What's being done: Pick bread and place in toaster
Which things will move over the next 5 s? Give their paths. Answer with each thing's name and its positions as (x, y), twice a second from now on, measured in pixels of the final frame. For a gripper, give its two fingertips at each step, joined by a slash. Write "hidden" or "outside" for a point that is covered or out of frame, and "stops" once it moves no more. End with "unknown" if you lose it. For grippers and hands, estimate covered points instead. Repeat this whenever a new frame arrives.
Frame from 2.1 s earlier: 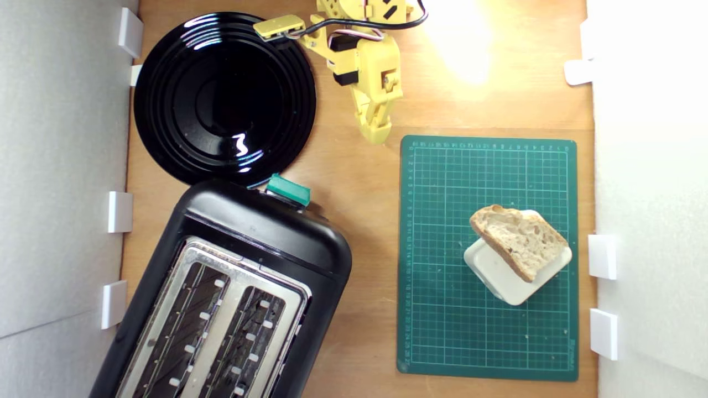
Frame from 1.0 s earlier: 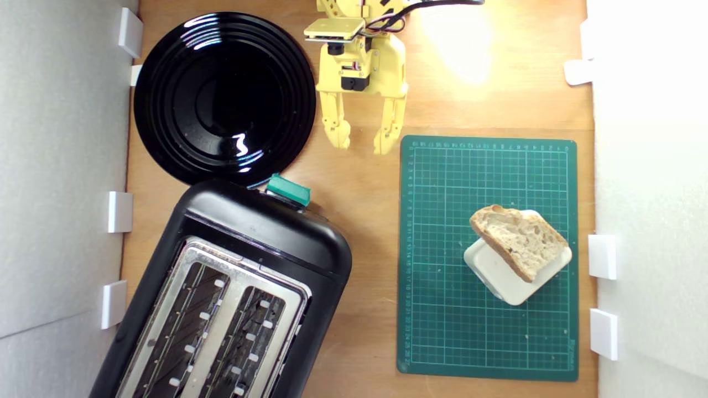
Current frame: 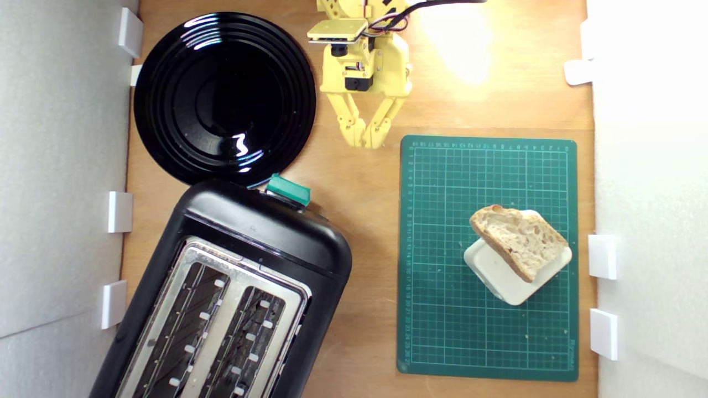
yellow robot gripper: (361, 146)/(368, 148) (370, 146)/(378, 149) (378, 144)/(385, 147) (389, 151)/(395, 154) (398, 175)/(404, 178) (408, 197)/(414, 201) (424, 212)/(431, 215) (449, 210)/(458, 213) (460, 208)/(471, 211) (460, 203)/(483, 209) (457, 202)/(492, 211)

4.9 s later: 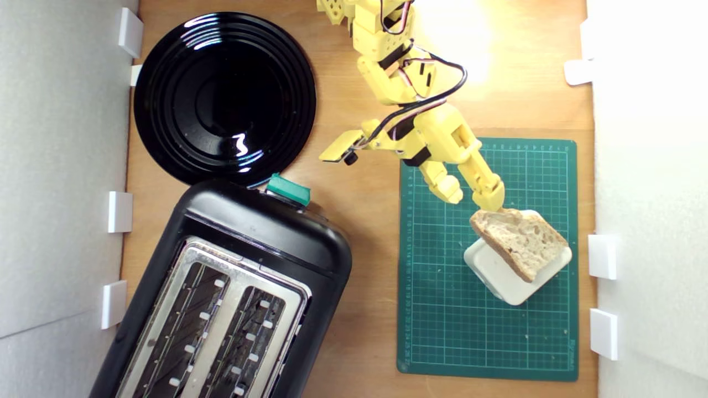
slice of bread: (519, 240) (519, 240) (519, 240) (519, 240) (519, 240) (519, 240) (520, 242) (521, 245) (522, 247) (545, 269) (562, 269)
yellow robot gripper: (457, 202)/(492, 211) (458, 202)/(491, 212) (459, 203)/(491, 214) (465, 214)/(498, 224) (472, 221)/(504, 231) (480, 224)/(514, 234) (483, 225)/(514, 234) (486, 226)/(513, 234) (488, 227)/(512, 234) (500, 247)/(531, 250) (487, 242)/(539, 220)

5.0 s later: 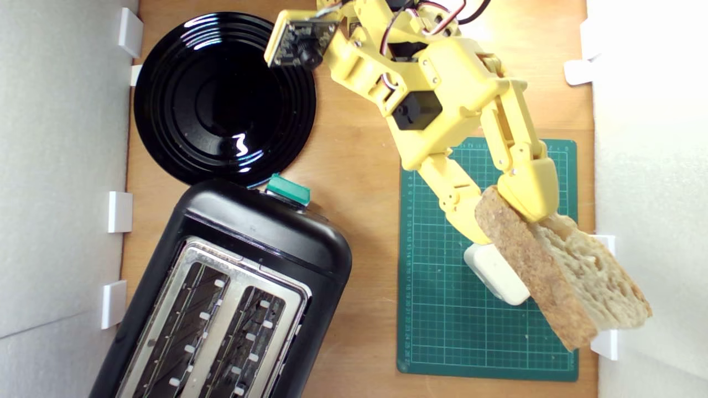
slice of bread: (562, 269) (469, 269) (329, 248) (270, 218) (233, 198) (223, 206) (207, 217) (202, 234) (200, 253) (196, 254) (184, 259)
yellow robot gripper: (487, 242)/(539, 220) (401, 222)/(474, 212) (291, 192)/(364, 202) (244, 164)/(306, 184) (212, 145)/(269, 170) (204, 154)/(254, 182) (191, 169)/(236, 196) (184, 188)/(228, 213) (179, 207)/(223, 231) (172, 211)/(219, 234) (161, 214)/(207, 237)

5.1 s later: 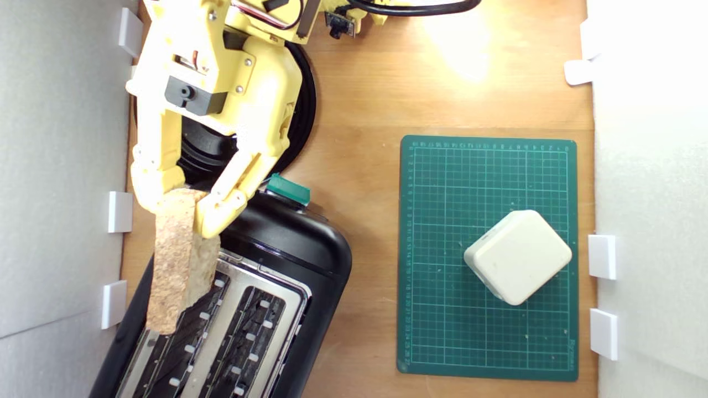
slice of bread: (181, 260) (179, 266) (175, 266) (177, 274) (184, 281) (183, 288) (182, 291) (180, 295) (186, 315) (189, 321) (191, 314)
yellow robot gripper: (158, 214)/(205, 238) (155, 225)/(201, 247) (149, 226)/(194, 250) (153, 233)/(196, 256) (161, 239)/(204, 262) (160, 246)/(203, 269) (159, 252)/(200, 274) (157, 258)/(198, 280) (166, 280)/(206, 302) (169, 286)/(208, 306) (124, 261)/(185, 300)

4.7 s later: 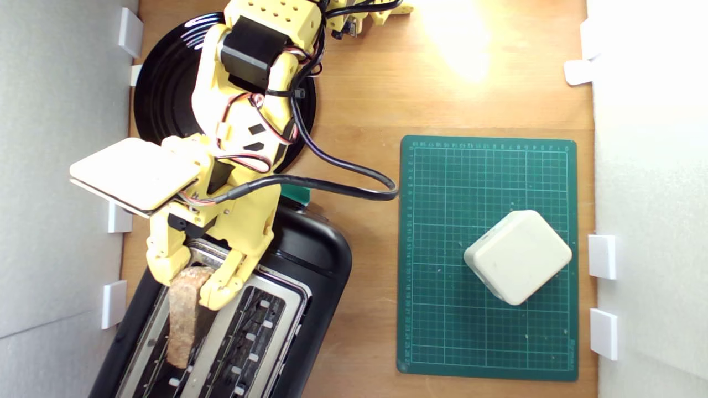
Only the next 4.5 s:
yellow robot gripper: (168, 285)/(210, 310) (94, 245)/(168, 294) (44, 0)/(111, 39) (154, 48)/(209, 77) (265, 95)/(307, 116) (333, 125)/(365, 139) (340, 128)/(362, 138) (346, 131)/(359, 137) stops

